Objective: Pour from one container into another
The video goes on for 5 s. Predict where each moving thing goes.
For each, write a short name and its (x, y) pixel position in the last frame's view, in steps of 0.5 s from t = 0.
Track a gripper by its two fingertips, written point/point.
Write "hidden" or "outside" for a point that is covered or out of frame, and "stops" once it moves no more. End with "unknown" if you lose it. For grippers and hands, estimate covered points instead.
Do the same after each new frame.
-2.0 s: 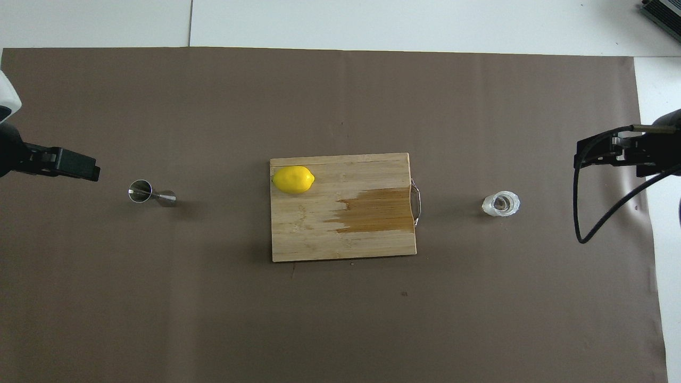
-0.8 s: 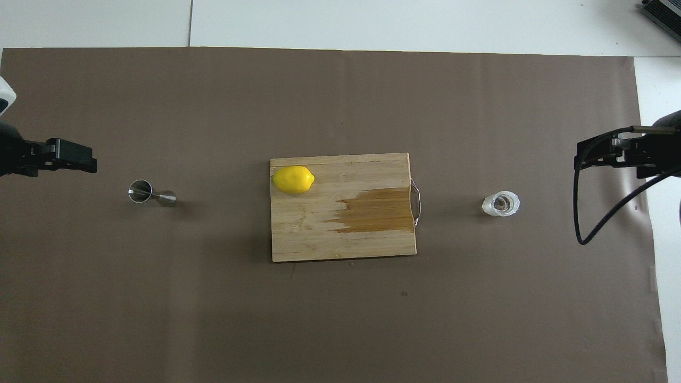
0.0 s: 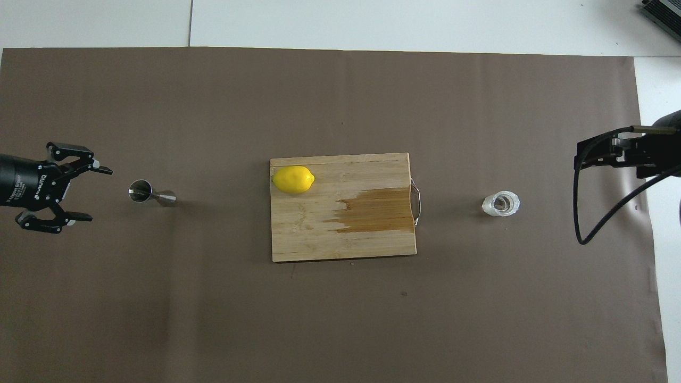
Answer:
steel jigger: (151, 195) (151, 195) (151, 195) (151, 195) (151, 195) (151, 195) (151, 194) (151, 191) (164, 173) (219, 151) (279, 157)
robot's left gripper: (104, 171)/(89, 215) (115, 175)/(131, 214) (117, 181)/(141, 209) (127, 182)/(152, 206) (128, 181)/(150, 202) (129, 180)/(151, 202) (134, 181)/(149, 196) (133, 179)/(148, 193) (148, 158)/(161, 173) (230, 135)/(245, 151) (311, 156)/(330, 172)

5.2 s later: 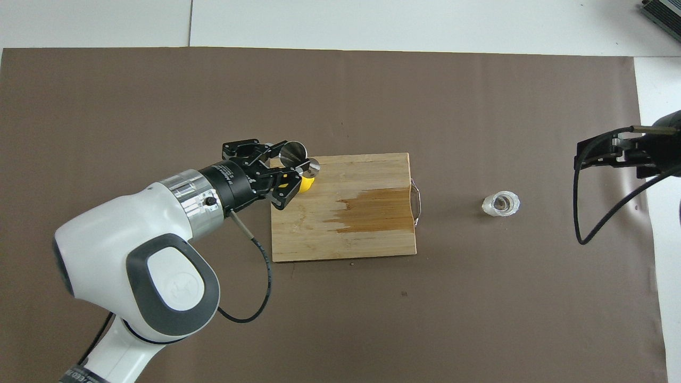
steel jigger: (299, 160) (342, 181) (372, 196) stops
robot's left gripper: (327, 164)/(346, 180) (352, 177)/(372, 190) (365, 186)/(384, 199) (363, 187)/(383, 202) (354, 168)/(389, 199) (296, 122)/(326, 163) (245, 106)/(248, 155) (224, 122)/(195, 155) (172, 161)/(126, 163) (110, 174)/(56, 172) (102, 174)/(47, 173)
robot's right gripper: (638, 170)/(579, 163) (638, 170)/(579, 163) (648, 172)/(588, 166) (640, 173)/(586, 186) (613, 170)/(577, 206) (572, 179)/(559, 224) (543, 184)/(540, 229) (524, 188)/(529, 229) (511, 187)/(518, 225) (500, 190)/(506, 227) (493, 195)/(497, 225)

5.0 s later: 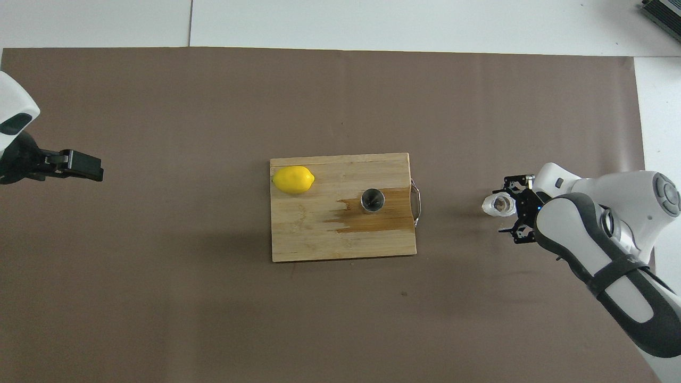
small clear glass: (500, 204) (499, 206) (471, 198) (445, 189) (425, 187) hidden hidden (410, 188) stops
robot's right gripper: (493, 194)/(498, 226) (487, 195)/(490, 214) (459, 186)/(458, 207) (445, 181)/(441, 202) (429, 178)/(423, 201) (414, 177)/(409, 200) (399, 178)/(397, 201) stops

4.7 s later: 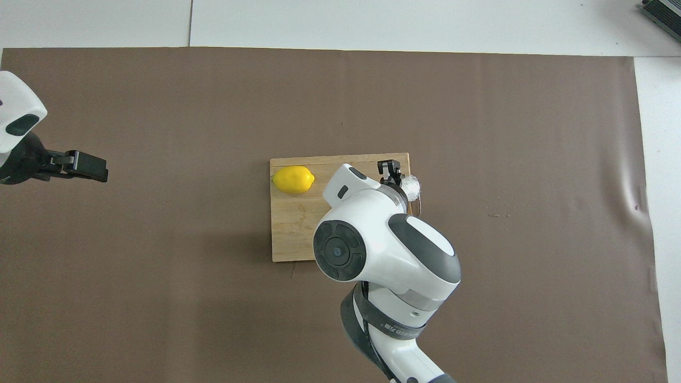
small clear glass: (405, 188) (405, 188) (401, 190) (400, 193) (398, 195) (398, 192) (399, 191) (402, 191) (407, 192) (424, 189) (454, 192)
robot's right gripper: (399, 176)/(402, 198) (399, 176)/(403, 198) (393, 178)/(397, 199) (394, 178)/(399, 199) (391, 179)/(397, 200) (391, 176)/(398, 197) (393, 175)/(398, 196) (394, 177)/(396, 200) (400, 179)/(400, 201) (421, 172)/(420, 194) (454, 181)/(455, 201)

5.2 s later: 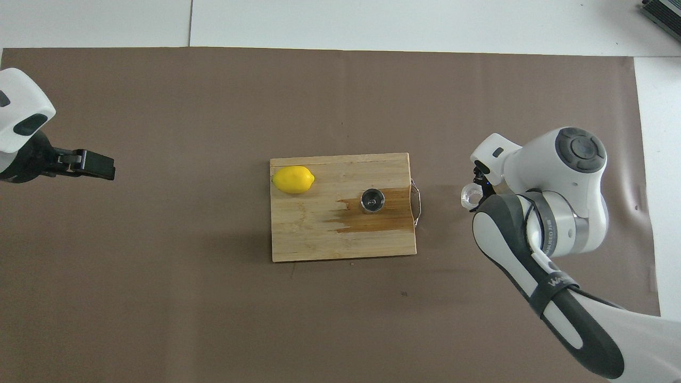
small clear glass: (475, 196) (500, 208) (503, 209) (506, 203) stops
robot's right gripper: (471, 188)/(472, 208) (494, 200)/(497, 219) (500, 189)/(505, 225) (519, 154)/(515, 195) (544, 95)/(518, 139) (579, 78)/(533, 107) (624, 100)/(571, 99) outside/(621, 136) (680, 156)/(617, 143) (669, 160)/(606, 149) (670, 178)/(608, 165)

